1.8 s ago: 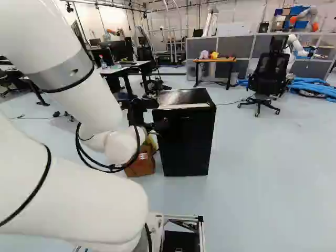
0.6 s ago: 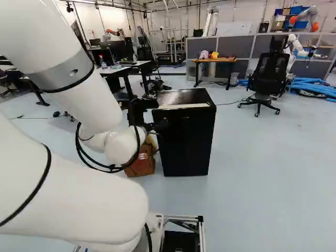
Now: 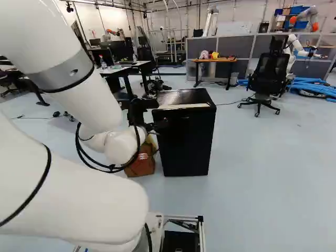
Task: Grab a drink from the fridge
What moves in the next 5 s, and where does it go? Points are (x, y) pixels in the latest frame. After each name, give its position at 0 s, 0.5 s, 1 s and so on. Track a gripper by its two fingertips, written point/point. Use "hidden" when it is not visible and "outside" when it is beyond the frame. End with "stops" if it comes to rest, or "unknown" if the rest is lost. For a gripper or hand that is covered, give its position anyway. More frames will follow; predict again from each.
black mini fridge door: (185, 143) (185, 144) (185, 146) (187, 146) (189, 147) (190, 148) (191, 148) stops

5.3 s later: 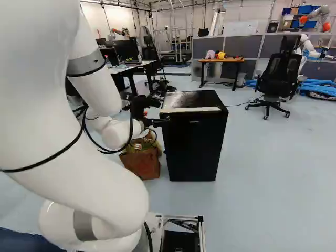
gripper with orange fingertips: (147, 112)/(169, 118) (150, 112)/(170, 118) (152, 112)/(171, 119) (153, 113)/(172, 120) (153, 114)/(171, 121) (154, 116)/(170, 122) (155, 115)/(170, 122) (157, 114)/(172, 122) (159, 114)/(173, 122) (161, 114)/(174, 123) (162, 115)/(175, 125)

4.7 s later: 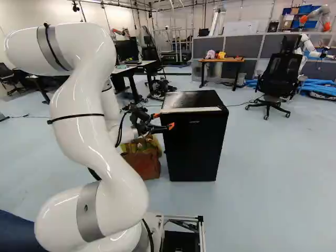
black mini fridge door: (193, 148) (193, 150) (193, 150) (194, 151) (194, 154) (195, 156) (197, 159) (201, 162) (204, 163) (206, 165) (209, 167)
gripper with orange fingertips: (161, 114)/(174, 124) (163, 115)/(175, 126) (164, 116)/(177, 128) (166, 118)/(178, 131) (168, 123)/(179, 137) (170, 128)/(180, 143) (174, 133)/(182, 151) (180, 138)/(185, 159) (188, 141)/(188, 163) (196, 144)/(191, 168) (204, 147)/(194, 173)

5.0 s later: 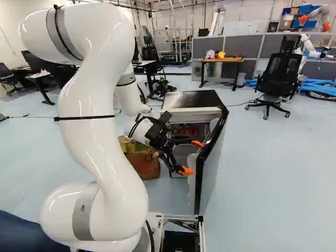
black mini fridge door: (209, 167) (214, 168) (221, 170) (228, 170) (235, 171) (243, 171) (247, 170) stops
gripper with orange fingertips: (204, 147)/(194, 173) (212, 149)/(199, 173) (221, 151)/(205, 174) (229, 152)/(210, 173) (239, 154)/(216, 173) (249, 154)/(225, 171) (254, 152)/(230, 170) (253, 147)/(237, 169) (245, 140)/(238, 163) (236, 133)/(240, 157) (224, 130)/(236, 152)

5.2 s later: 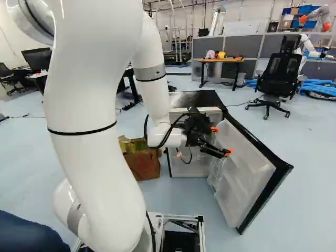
gripper with orange fingertips: (218, 130)/(233, 150) (203, 132)/(224, 148) (190, 133)/(214, 143) (180, 133)/(203, 140) (177, 132)/(199, 138) (177, 132)/(198, 136) (177, 131)/(198, 134) (177, 131)/(197, 134) stops

